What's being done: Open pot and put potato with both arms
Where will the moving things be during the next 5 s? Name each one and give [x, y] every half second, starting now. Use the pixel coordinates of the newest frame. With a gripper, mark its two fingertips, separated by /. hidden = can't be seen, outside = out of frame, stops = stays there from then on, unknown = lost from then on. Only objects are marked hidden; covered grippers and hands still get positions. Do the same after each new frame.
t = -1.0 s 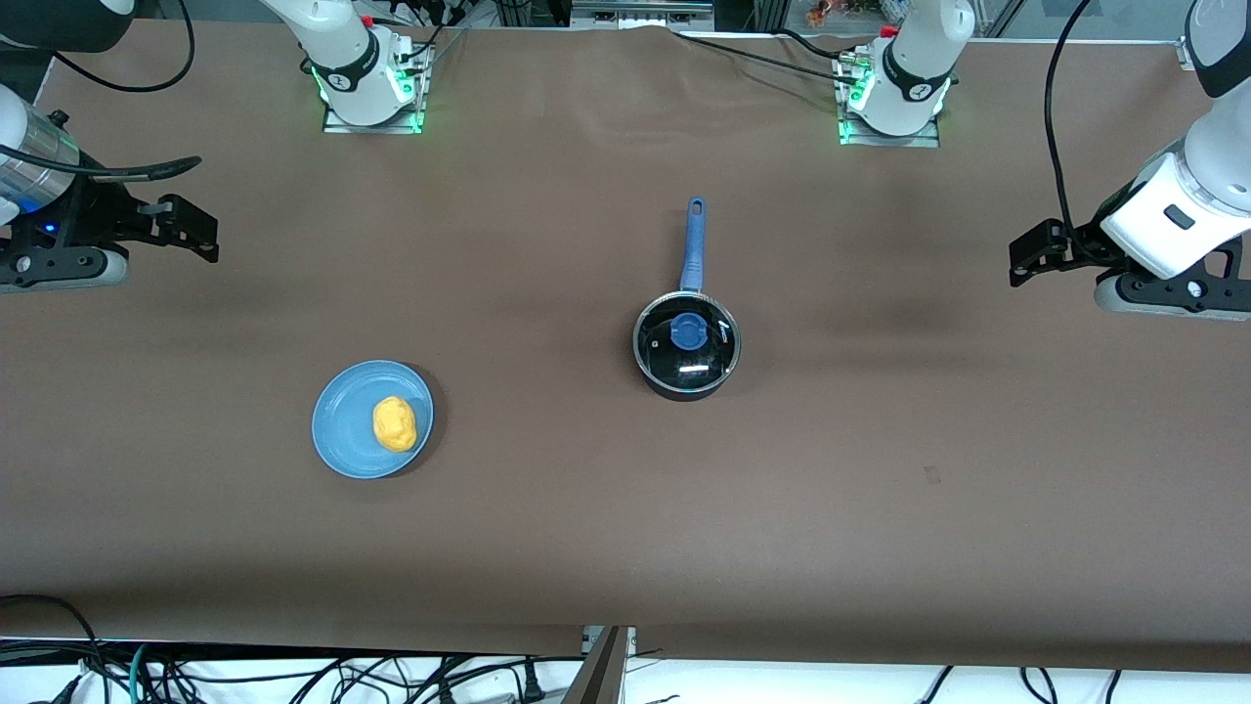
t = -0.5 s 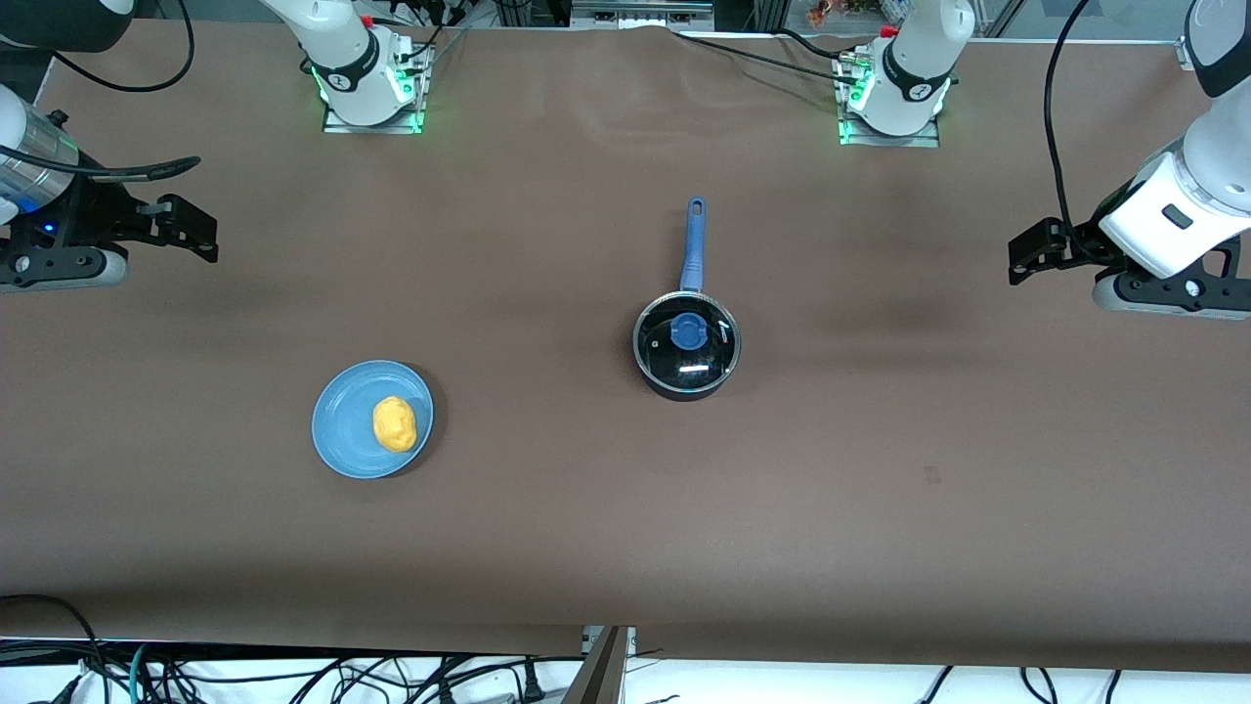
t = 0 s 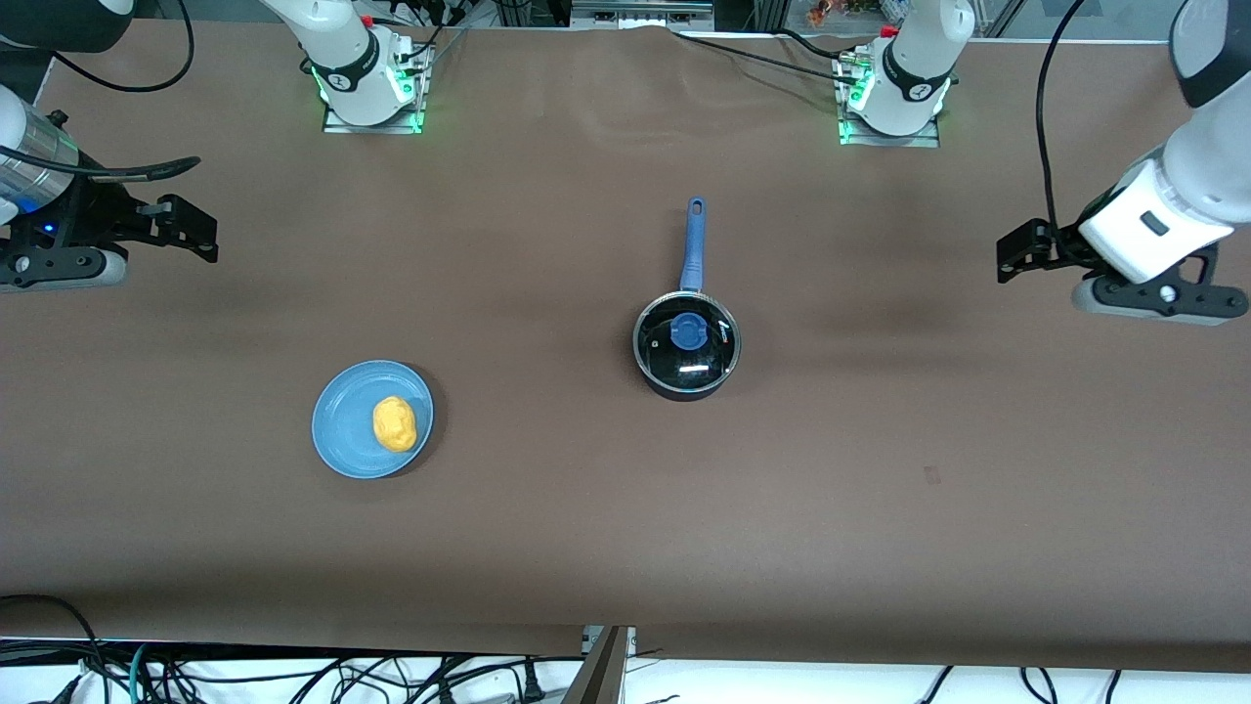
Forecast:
yellow potato: [395, 424] [395, 424] [395, 424] [395, 424] [395, 424] [395, 424] [395, 424] [395, 424] [410, 425] [491, 397] [582, 370]
glass lid with blue knob: [686, 340] [686, 340] [686, 340] [686, 340] [686, 340] [686, 340] [705, 337] [780, 342] [911, 361] [955, 383] [949, 394]
robot's left gripper: [1000, 276]/[1078, 285] [865, 275]/[933, 290] [706, 299]/[770, 302] [665, 339]/[721, 341] [656, 333]/[711, 335] [661, 335]/[706, 337] [668, 333]/[700, 334] [768, 334]/[803, 338] [911, 352]/[944, 363] [958, 373]/[988, 388] [930, 386]/[956, 400]
robot's right gripper: [129, 260]/[211, 255] [129, 261]/[211, 256] [148, 272]/[227, 266] [231, 348]/[298, 339] [311, 407]/[369, 396] [367, 428]/[419, 416] [367, 423]/[418, 412] [376, 422]/[410, 415] [375, 430]/[411, 422] [463, 393]/[502, 387] [592, 335]/[630, 339]

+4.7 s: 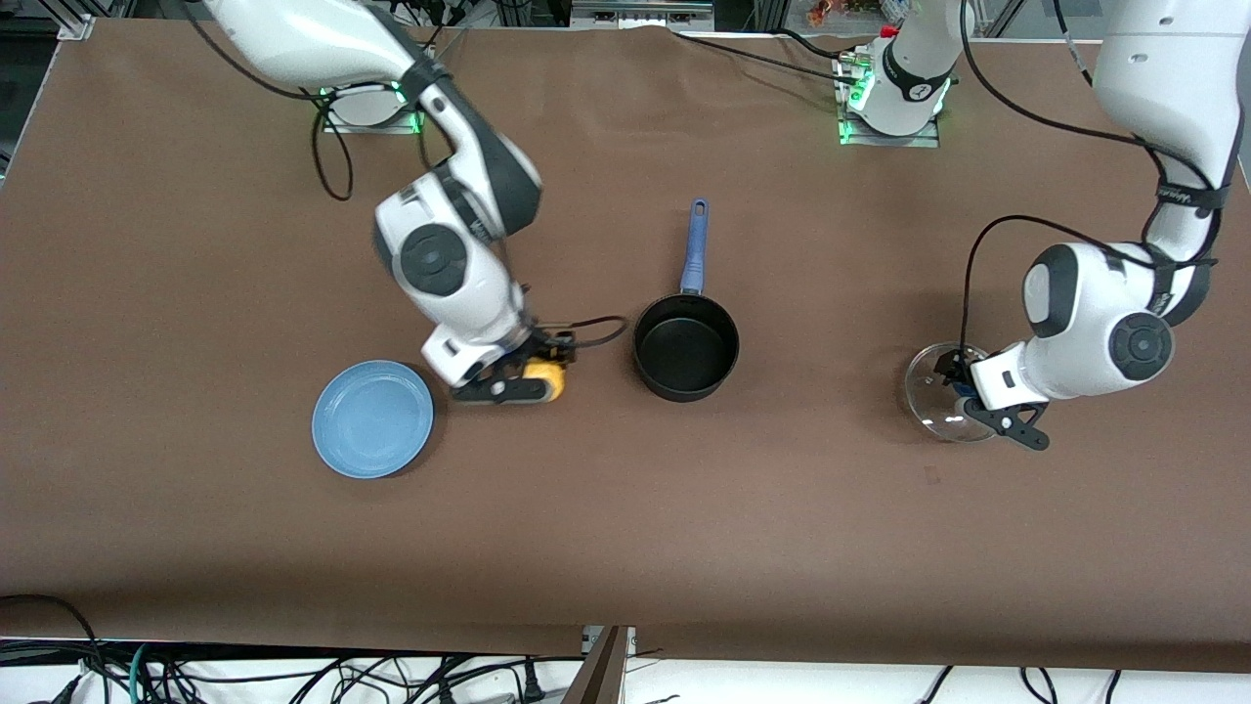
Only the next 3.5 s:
yellow potato: [543, 375] [609, 366] [675, 357] [695, 357] stops
robot's left gripper: [945, 380]/[973, 394] [930, 387]/[956, 401] [934, 382]/[982, 406] [962, 335]/[1018, 363] [964, 265]/[1035, 287] [1035, 263]/[1115, 274] [1004, 256]/[1082, 265] [1005, 252]/[1083, 261]
robot's right gripper: [520, 365]/[559, 364] [632, 330]/[669, 336] [667, 341]/[701, 348] [649, 346]/[701, 353] [518, 355]/[582, 350] [338, 328]/[412, 318] [195, 261]/[279, 262] [145, 235]/[231, 237]

